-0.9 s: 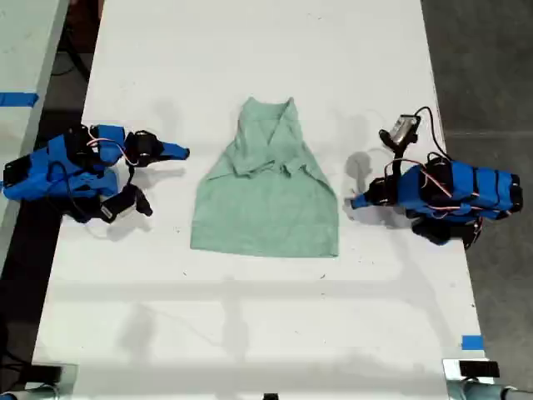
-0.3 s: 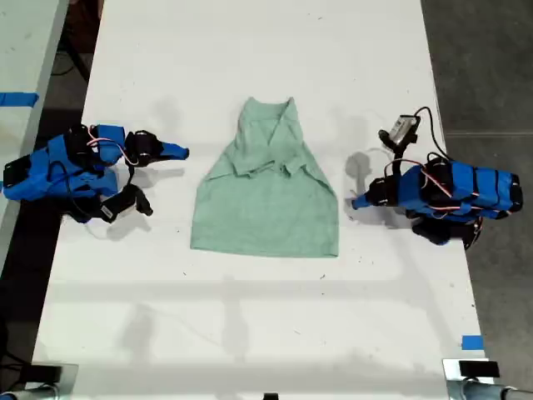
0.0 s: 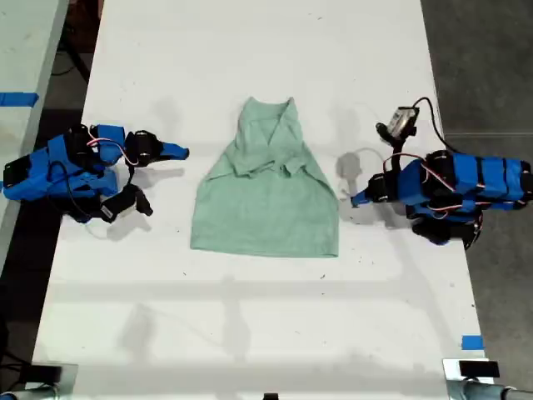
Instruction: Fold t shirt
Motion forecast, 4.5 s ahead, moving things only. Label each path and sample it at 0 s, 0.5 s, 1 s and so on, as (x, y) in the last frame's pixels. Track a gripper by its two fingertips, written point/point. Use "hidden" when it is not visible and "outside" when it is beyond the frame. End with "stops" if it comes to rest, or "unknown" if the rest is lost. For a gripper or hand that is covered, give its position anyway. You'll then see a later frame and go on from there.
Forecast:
robot's right gripper: (356, 203)/(355, 203) (339, 222)/(319, 220) (334, 225)/(314, 223) (337, 220)/(335, 220) (311, 203)/(310, 203) (283, 216)/(271, 220) (310, 207)/(296, 211) (352, 206)/(341, 206) (355, 205)/(352, 205) (356, 206)/(351, 205)

